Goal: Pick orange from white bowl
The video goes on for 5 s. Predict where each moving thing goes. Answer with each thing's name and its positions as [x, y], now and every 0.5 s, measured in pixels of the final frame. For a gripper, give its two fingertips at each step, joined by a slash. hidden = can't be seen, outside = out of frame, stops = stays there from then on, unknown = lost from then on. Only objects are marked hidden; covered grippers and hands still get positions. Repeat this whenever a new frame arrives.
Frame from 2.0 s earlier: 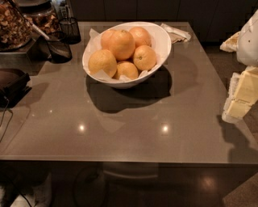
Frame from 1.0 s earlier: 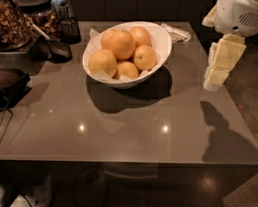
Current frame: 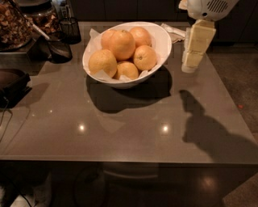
robot gripper: [188, 70]/[180, 7] [177, 61]/[169, 3] [166, 53]/[158, 0] [156, 48]/[146, 0] [148, 44]/[136, 0] [143, 45]/[128, 4] [134, 40]/[126, 18] [132, 41]/[125, 20] [133, 44]/[124, 17] stops

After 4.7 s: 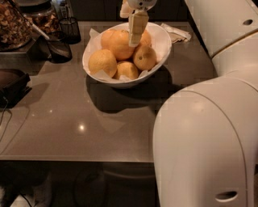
robot gripper: [133, 45]/[123, 15] [133, 45]/[123, 16] [133, 45]/[123, 16] [135, 46]/[123, 12] [138, 49]/[122, 3] [135, 48]/[120, 4] [130, 50]/[117, 12] [126, 51]/[115, 20] [123, 52]/[113, 22] [124, 55]/[115, 26] [125, 57]/[117, 29]

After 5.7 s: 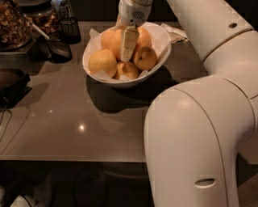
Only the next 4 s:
orange: [122, 45] [122, 44] [122, 43] [122, 41] [121, 39] [120, 37] [121, 38] [123, 40] [125, 42]
robot gripper: [125, 59]/[118, 32] [125, 58]/[118, 32] [124, 56]/[118, 31] [124, 54]/[118, 30] [123, 53]/[117, 28] [122, 51]/[116, 26] [123, 53]/[117, 25] [124, 56]/[120, 27] [126, 59]/[123, 29]

